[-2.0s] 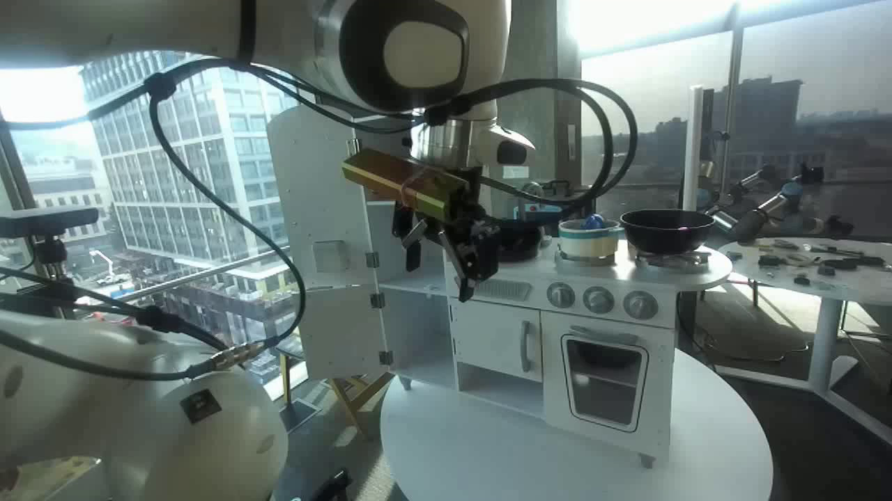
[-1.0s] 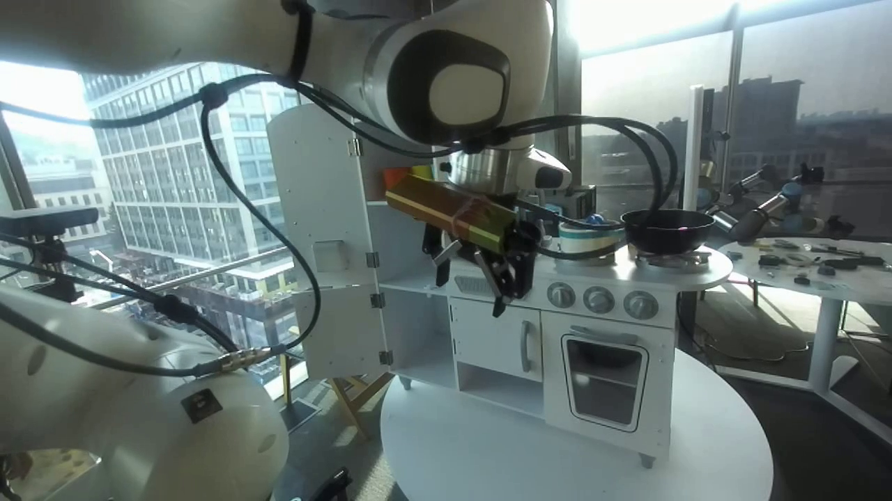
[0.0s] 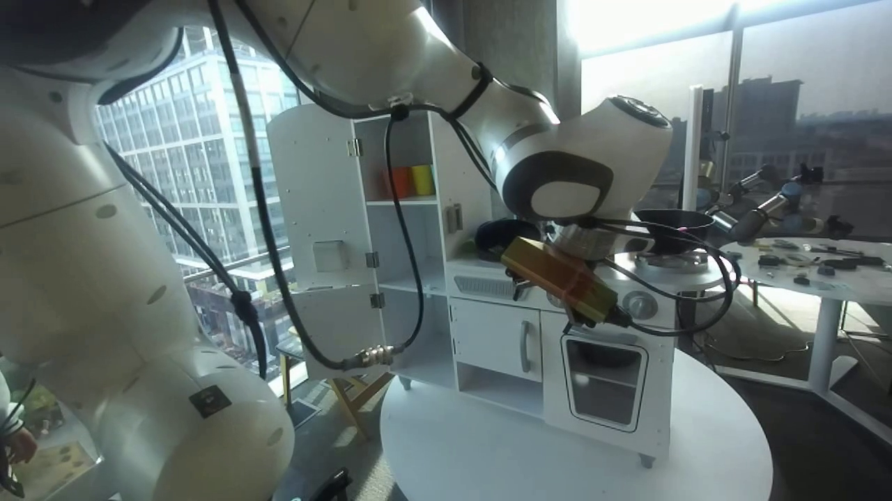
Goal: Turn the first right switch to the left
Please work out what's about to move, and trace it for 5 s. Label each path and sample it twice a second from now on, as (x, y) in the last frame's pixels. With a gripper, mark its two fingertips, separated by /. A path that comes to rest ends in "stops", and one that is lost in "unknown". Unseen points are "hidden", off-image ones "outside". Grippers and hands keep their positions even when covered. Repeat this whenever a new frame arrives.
gripper: (566, 331)/(519, 301) (623, 319)/(576, 294) (673, 326)/(623, 303) (680, 313)/(631, 291) (665, 320)/(618, 298) (677, 334)/(629, 309) (651, 329)/(605, 307) (649, 320)/(602, 301) (651, 322)/(603, 305) stops

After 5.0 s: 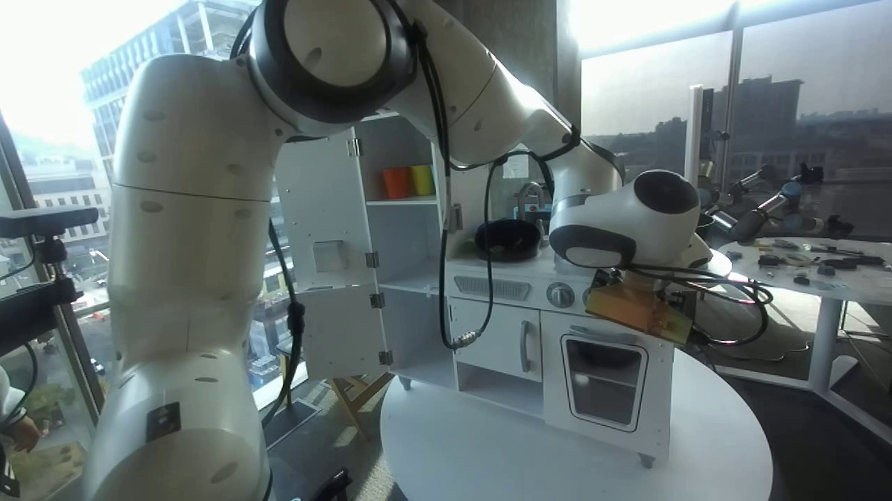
gripper: (655, 323)/(606, 308) (659, 318)/(614, 305) (649, 318)/(628, 312) stops

